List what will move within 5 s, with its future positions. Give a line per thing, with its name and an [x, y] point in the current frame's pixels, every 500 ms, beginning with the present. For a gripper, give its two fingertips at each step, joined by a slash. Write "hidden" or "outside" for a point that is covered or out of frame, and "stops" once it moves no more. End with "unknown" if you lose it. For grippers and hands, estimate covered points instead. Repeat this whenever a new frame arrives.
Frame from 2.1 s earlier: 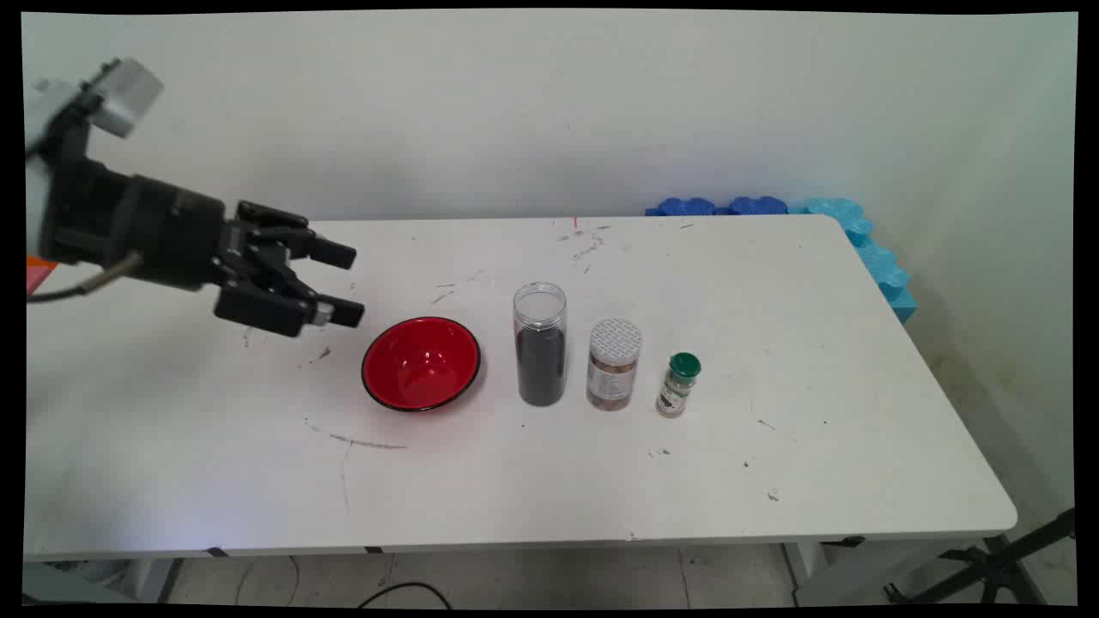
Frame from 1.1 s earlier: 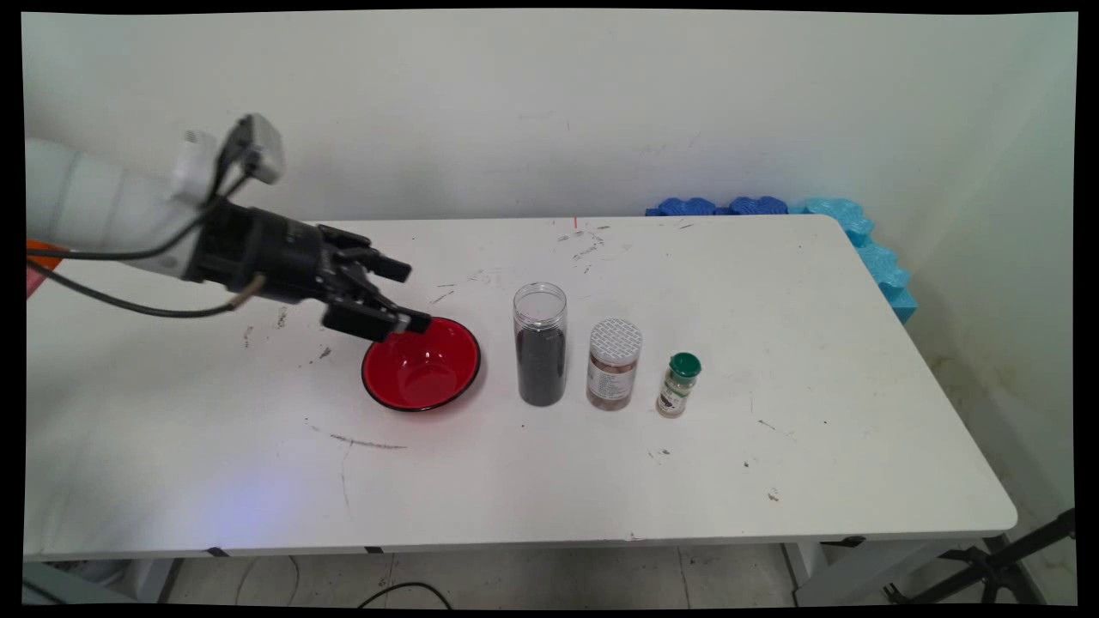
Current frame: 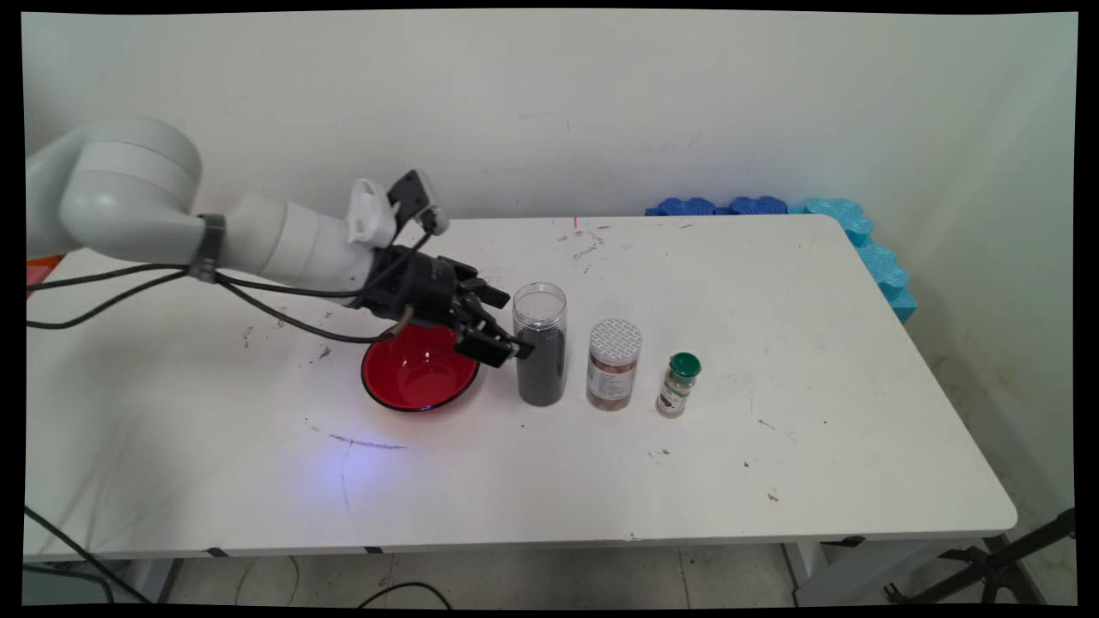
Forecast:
tall clear jar of black grains: [539, 345] [539, 345] [541, 342] [519, 336] [497, 331] [472, 327] [438, 334] [403, 340] [378, 351] [378, 376] [379, 398]
black two-finger gripper: [531, 350]/[508, 300] [550, 350]/[526, 301] [560, 345]/[541, 307] [535, 338]/[519, 299] [511, 332]/[498, 290] [484, 327]/[474, 284] [447, 329]/[439, 286] [410, 331]/[404, 288] [384, 337]/[378, 296] [388, 352]/[381, 319] [393, 367]/[383, 341]

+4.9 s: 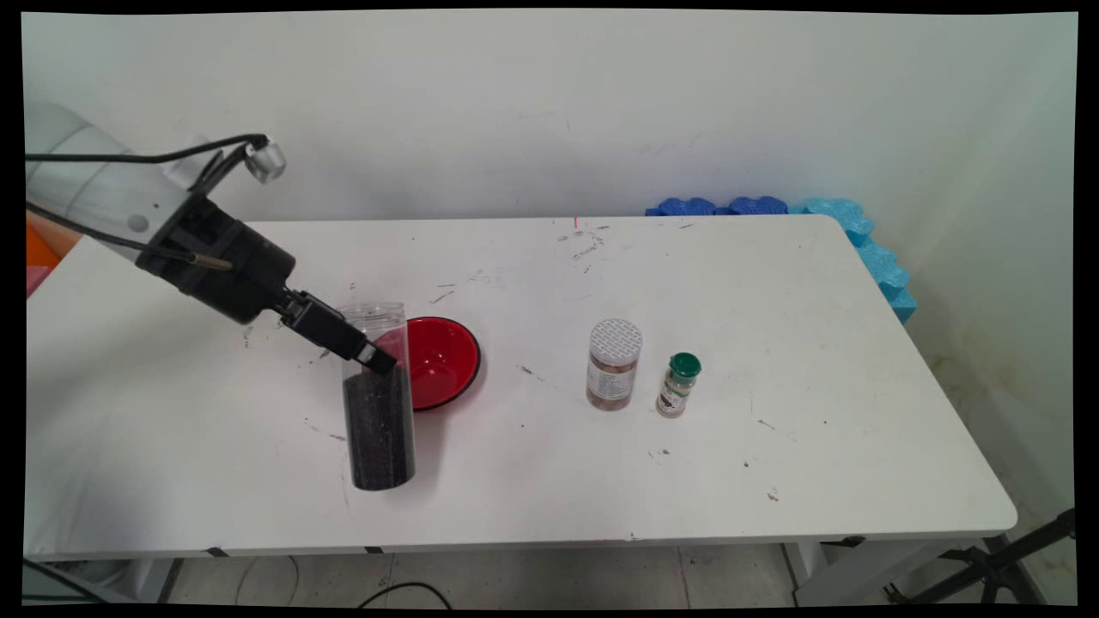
tall clear jar of black grains: [378, 397] [385, 407] [399, 409] [410, 408] [419, 407] [425, 401] [433, 393] [449, 373] [463, 354] [472, 340] [478, 329]
black two-finger gripper: [392, 366]/[383, 338] [402, 372]/[384, 359] [416, 369]/[386, 372] [426, 363]/[387, 379] [433, 359]/[388, 383] [435, 350]/[388, 384] [440, 340]/[390, 383] [452, 324]/[407, 369] [461, 311]/[423, 360] [467, 300]/[436, 353] [469, 293]/[445, 347]

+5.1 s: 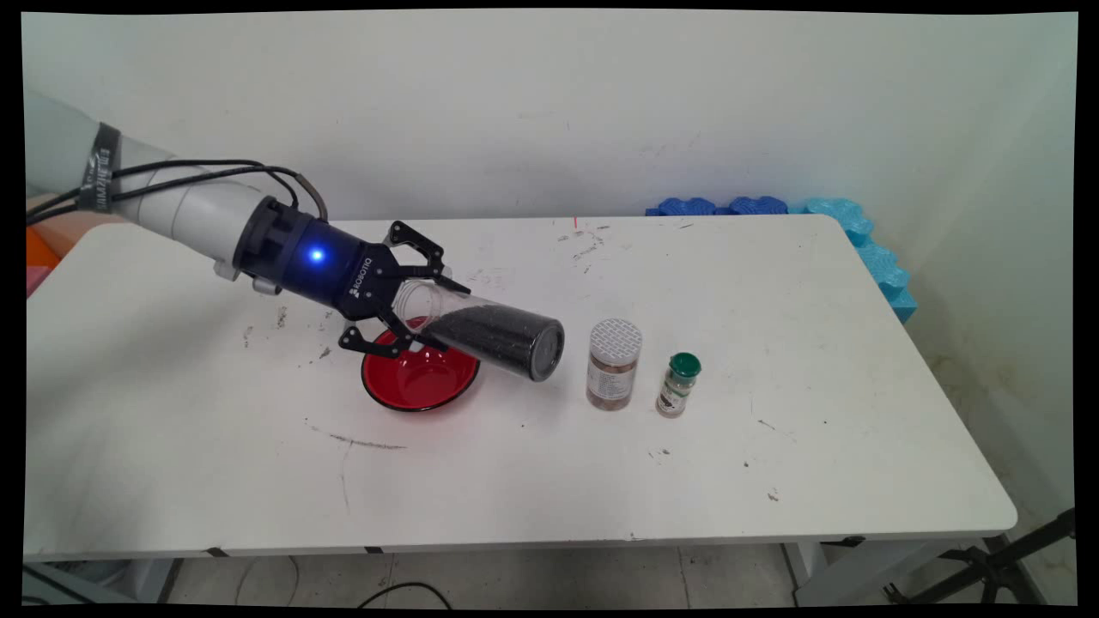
tall clear jar of black grains: [479, 328] [481, 320] [484, 311] [486, 305] [486, 302] [486, 301] stops
black two-finger gripper: [469, 292]/[446, 347] [469, 286]/[450, 343] [470, 278]/[453, 335] [469, 274]/[456, 330] stops

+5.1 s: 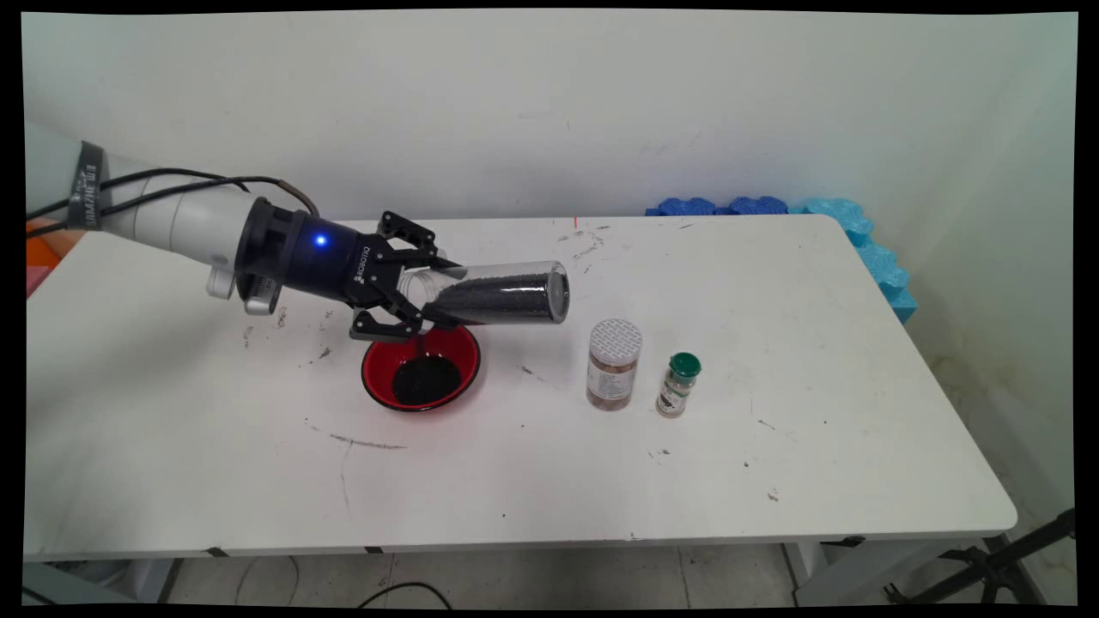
tall clear jar of black grains: [484, 294] [483, 296] [483, 298] [480, 296] [476, 294] [472, 291] [468, 286] [466, 281] [471, 279] [476, 271] [486, 252]
black two-finger gripper: [465, 268]/[460, 323] [464, 271]/[457, 326] [465, 270]/[457, 326] [466, 265]/[453, 323] [465, 258]/[446, 317] [463, 249]/[440, 304] [462, 237]/[436, 287] [463, 228]/[435, 270] [469, 230]/[447, 253] [478, 233]/[462, 233] [493, 231]/[480, 208]

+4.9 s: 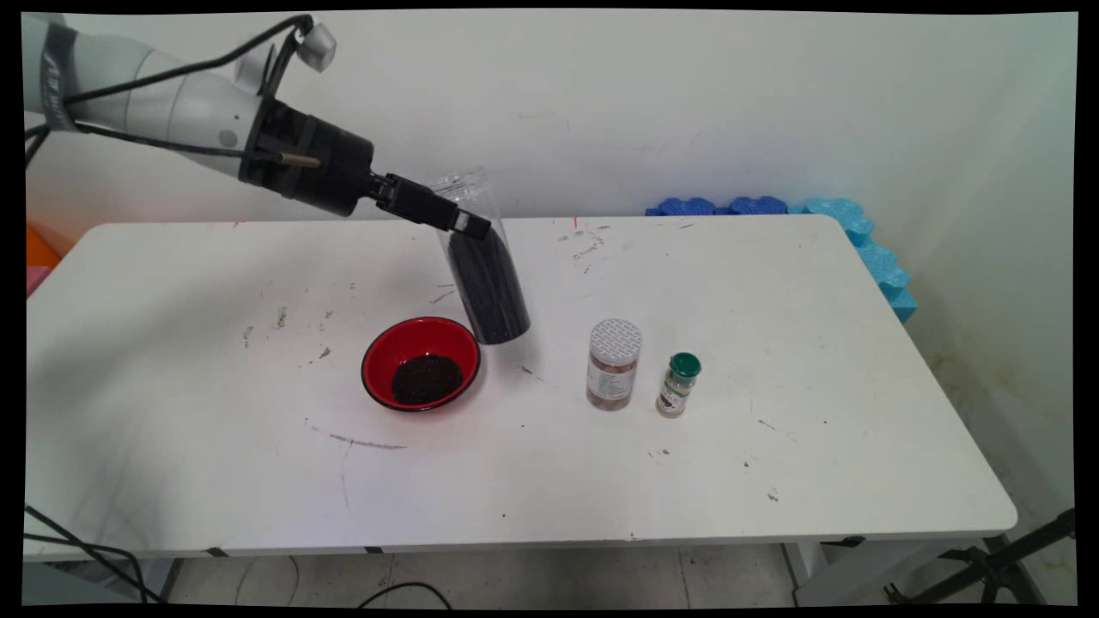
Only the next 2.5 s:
tall clear jar of black grains: [483, 256] [497, 244] [508, 240] [514, 269] [519, 301] [524, 316]
black two-finger gripper: [488, 230]/[474, 211] [507, 234]/[495, 201] [520, 239]/[507, 197] [524, 270]/[512, 227] [530, 303]/[518, 260] [536, 319]/[524, 276]

